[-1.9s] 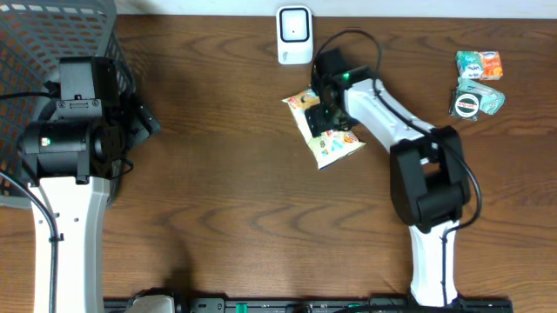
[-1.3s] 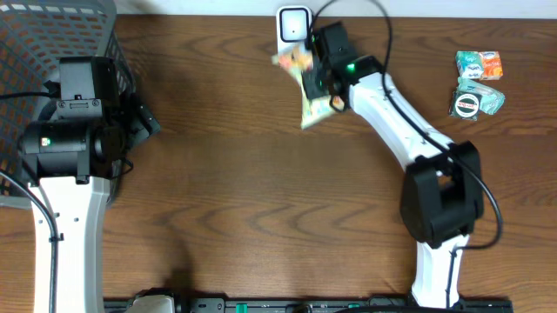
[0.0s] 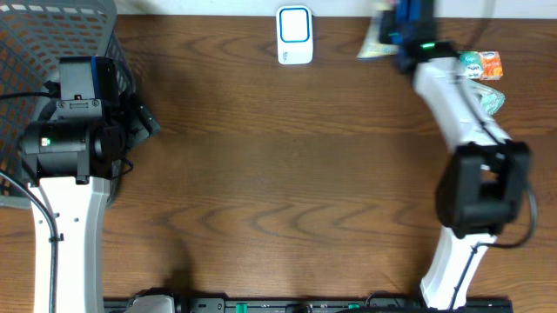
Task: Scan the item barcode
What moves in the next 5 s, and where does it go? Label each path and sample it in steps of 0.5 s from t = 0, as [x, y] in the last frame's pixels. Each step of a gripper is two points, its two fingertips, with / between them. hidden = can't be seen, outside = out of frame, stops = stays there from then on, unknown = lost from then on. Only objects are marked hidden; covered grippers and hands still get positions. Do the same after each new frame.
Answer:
yellow snack bag: [385, 31] [450, 64] stops
robot's right gripper: [405, 17]/[406, 17] [469, 64]/[512, 74] [419, 78]/[462, 85] [390, 177]/[431, 177] [392, 176]/[424, 199] [403, 171]/[441, 189] [398, 180]/[445, 176] [396, 179]/[442, 176] [406, 176]/[453, 177] stops

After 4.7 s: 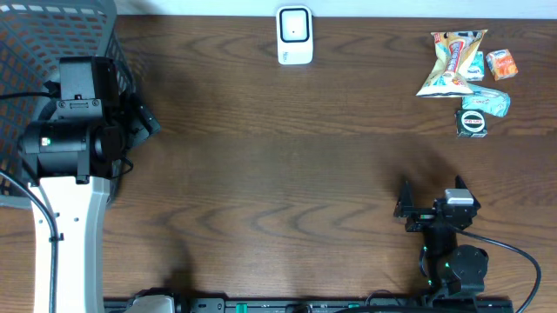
robot's left gripper: [94, 140]/[141, 112] [94, 140]/[141, 112] [94, 140]/[141, 112] [94, 140]/[141, 112] [89, 178]/[137, 149] [133, 174]/[181, 170] [137, 173]/[185, 172] [145, 169]/[193, 173] [149, 173]/[195, 177] [143, 175]/[189, 176] [142, 176]/[189, 176]

